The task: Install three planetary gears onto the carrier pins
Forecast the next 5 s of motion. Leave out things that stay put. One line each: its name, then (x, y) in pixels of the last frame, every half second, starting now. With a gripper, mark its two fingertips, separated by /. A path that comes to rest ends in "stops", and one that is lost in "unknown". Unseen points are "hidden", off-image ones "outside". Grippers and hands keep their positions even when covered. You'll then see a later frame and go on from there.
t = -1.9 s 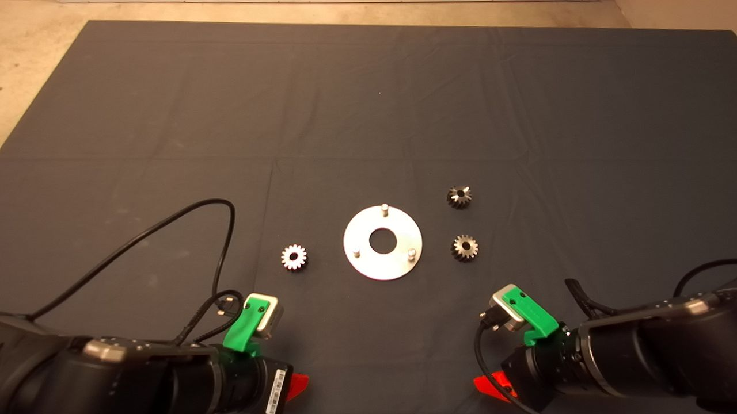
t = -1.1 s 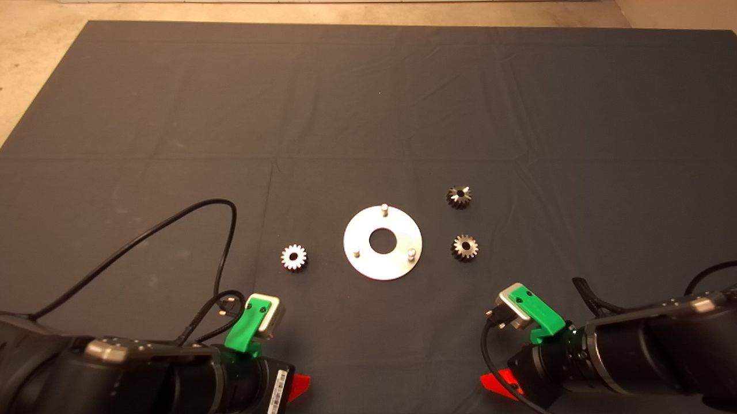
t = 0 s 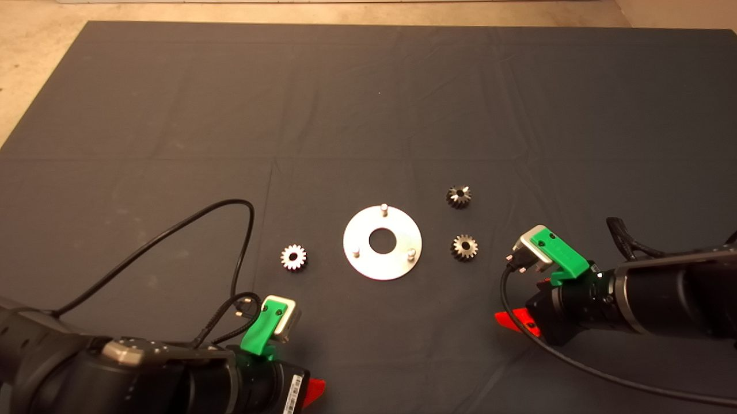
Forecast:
robot's left gripper: (277, 372)/(317, 385) (281, 373)/(320, 386) (283, 373)/(323, 387) (286, 374)/(326, 388) (288, 374)/(328, 388) (293, 375)/(333, 390) stops
robot's right gripper: (500, 315)/(537, 288) (501, 297)/(538, 272) (500, 280)/(536, 257) (478, 269)/(514, 246) (463, 259)/(499, 238) (453, 264)/(488, 244) (450, 262)/(483, 244) (453, 260)/(481, 245) (457, 257)/(479, 246) (459, 255)/(476, 246) (460, 252)/(476, 244)

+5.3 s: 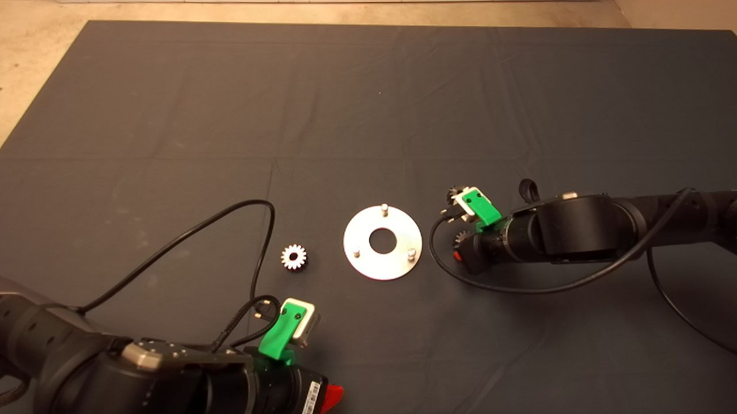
small steel gear: (465, 245) (466, 245) (468, 245) (467, 243) (457, 235) (434, 241) (414, 240) stops
robot's right gripper: (460, 252)/(475, 244) (461, 251)/(475, 244) (462, 262)/(474, 254) (464, 256)/(477, 248) (453, 247)/(465, 237) (429, 255)/(441, 244) (407, 250)/(419, 239) (408, 265)/(420, 254) (412, 261)/(423, 250) (412, 255)/(423, 244) (413, 253)/(423, 242)

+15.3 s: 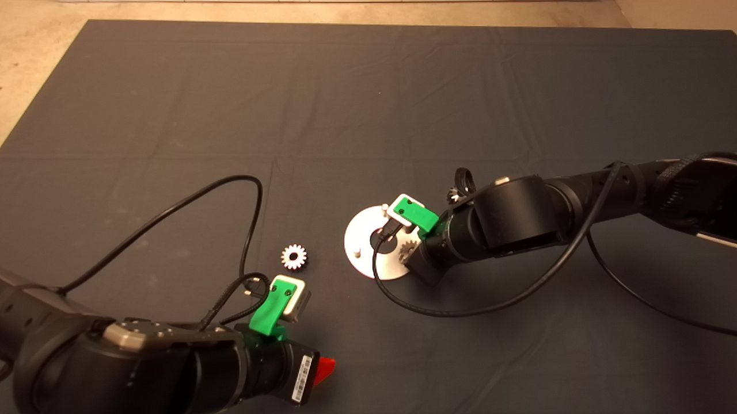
robot's right gripper: (410, 263)/(422, 248) (408, 268)/(424, 248) (407, 276)/(428, 249) (420, 276)/(441, 249) (460, 258)/(485, 233) (474, 239)/(501, 221) (478, 202)/(508, 190) (460, 198)/(488, 187) (451, 197)/(478, 186) (450, 203)/(476, 190) (453, 207)/(479, 194)

